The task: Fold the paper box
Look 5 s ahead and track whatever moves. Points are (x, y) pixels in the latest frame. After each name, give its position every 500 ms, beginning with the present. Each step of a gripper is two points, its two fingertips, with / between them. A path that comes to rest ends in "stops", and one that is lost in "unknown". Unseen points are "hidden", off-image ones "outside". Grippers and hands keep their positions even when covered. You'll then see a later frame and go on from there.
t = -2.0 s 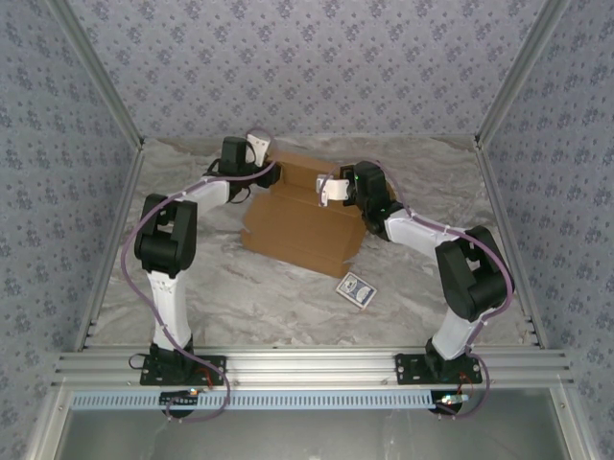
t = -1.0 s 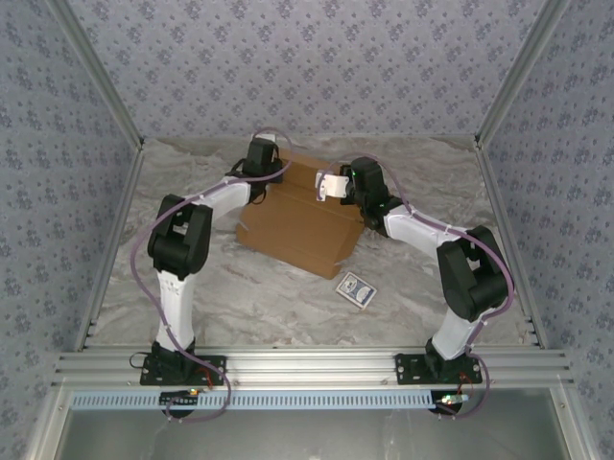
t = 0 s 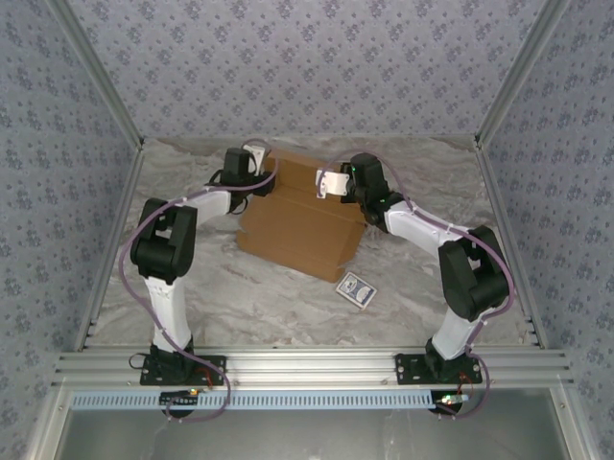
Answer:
robot's left gripper: (254, 174)/(270, 177) (257, 174)/(272, 177) (258, 171)/(272, 172) (257, 169)/(271, 170) (257, 172)/(274, 174) (257, 172)/(274, 175) (267, 168)/(278, 171) (268, 167)/(277, 168) (263, 171)/(278, 172) (262, 172)/(277, 174) (271, 159)/(282, 163)

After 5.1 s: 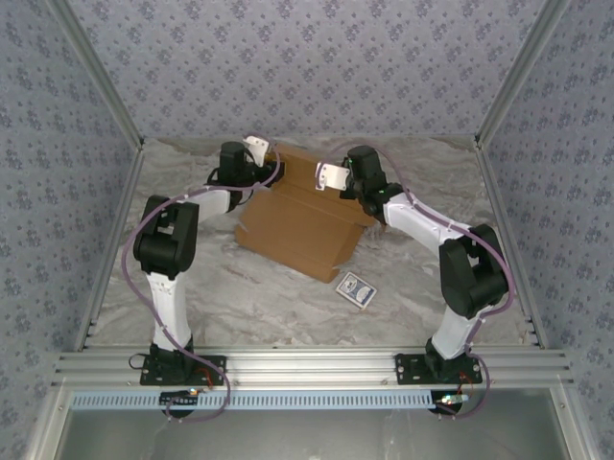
robot's left gripper: (272, 158)/(283, 163) (265, 167)/(280, 173) (253, 140)/(268, 141) (259, 143)/(272, 137) (264, 149)/(274, 143) (267, 149)/(274, 144) (268, 151)/(272, 147) (263, 153)/(271, 146) (239, 155)/(253, 152) (262, 161)/(275, 166) (269, 159)/(276, 163)

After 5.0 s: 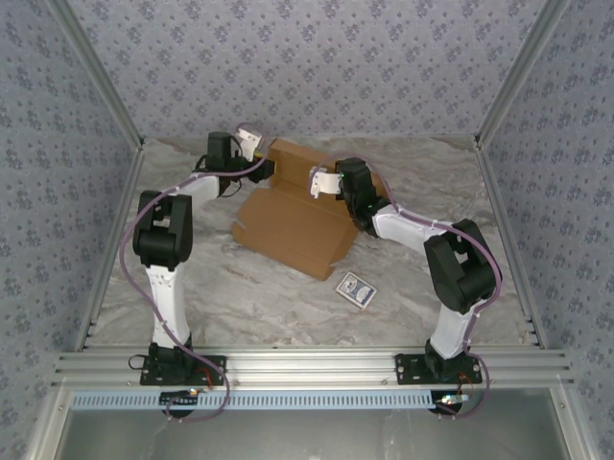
robot's left gripper: (269, 160)/(276, 163) (273, 157)/(277, 159) (272, 158)/(273, 158) (252, 163)/(253, 164) (238, 171)/(239, 171) stops
robot's right gripper: (342, 164)/(342, 164) (343, 165)/(343, 164) (341, 174)/(343, 162) (327, 184)/(342, 159) (318, 162)/(346, 148) (323, 149)/(351, 146) (323, 153)/(346, 155) (326, 156)/(341, 162) (331, 152)/(348, 161) (341, 172)/(365, 177) (335, 207)/(359, 210)

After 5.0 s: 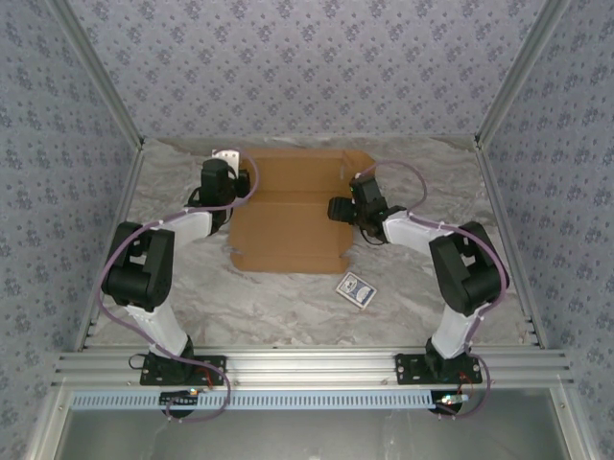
robot's right gripper: (335, 206)/(359, 210) (336, 202)/(358, 206) (334, 194)/(349, 195) (327, 198)/(338, 198) (327, 199)/(340, 199) (334, 198)/(352, 196) (361, 189)/(381, 185) (391, 184)/(409, 185) (370, 187)/(383, 187) (356, 184)/(367, 181) (358, 186)/(368, 183)

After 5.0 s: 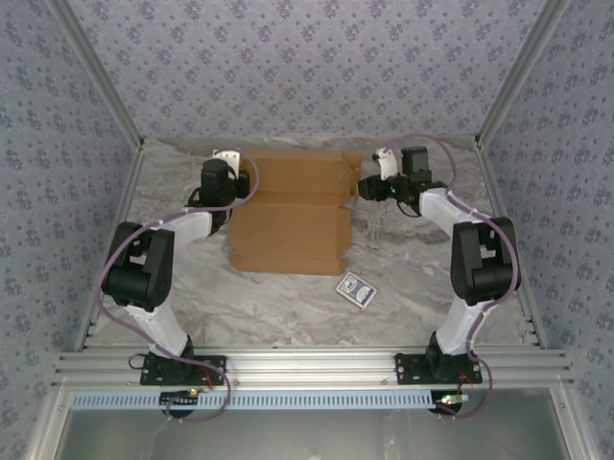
robot's right gripper: (358, 185)/(368, 182) (382, 184)/(393, 182) (362, 180)/(371, 177) (356, 186)/(365, 182) (353, 190)/(360, 185) (350, 181)/(357, 177) (348, 182)/(357, 177) (342, 179)/(350, 174) (339, 183)/(348, 177) (337, 181)/(346, 174) (335, 179)/(344, 172)

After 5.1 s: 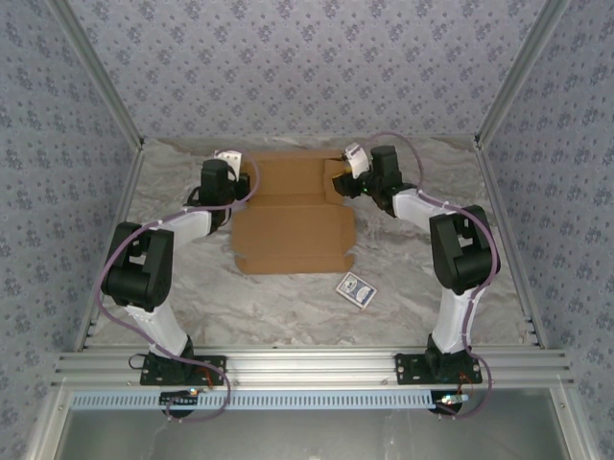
brown cardboard box: (294, 211) (295, 210) (299, 209) (304, 210) (306, 212) (304, 212) (297, 214) (290, 210) (282, 210) (279, 219) (280, 231)
robot's left gripper: (243, 175)/(243, 175) (243, 174)/(243, 174) (245, 174)/(246, 174) (249, 175)/(249, 175) (252, 176)/(252, 176) (251, 176)/(251, 176) (248, 174)/(249, 174) (240, 171)/(240, 171) (218, 180)/(218, 180) (228, 198)/(228, 198) (235, 206)/(240, 206)
robot's right gripper: (333, 178)/(343, 172) (335, 172)/(344, 169) (343, 169)/(351, 168) (350, 170)/(357, 170) (355, 171)/(362, 171) (351, 177)/(362, 176) (345, 181)/(367, 179) (339, 179)/(368, 175) (347, 180)/(378, 176) (348, 192)/(377, 187) (345, 194)/(374, 189)

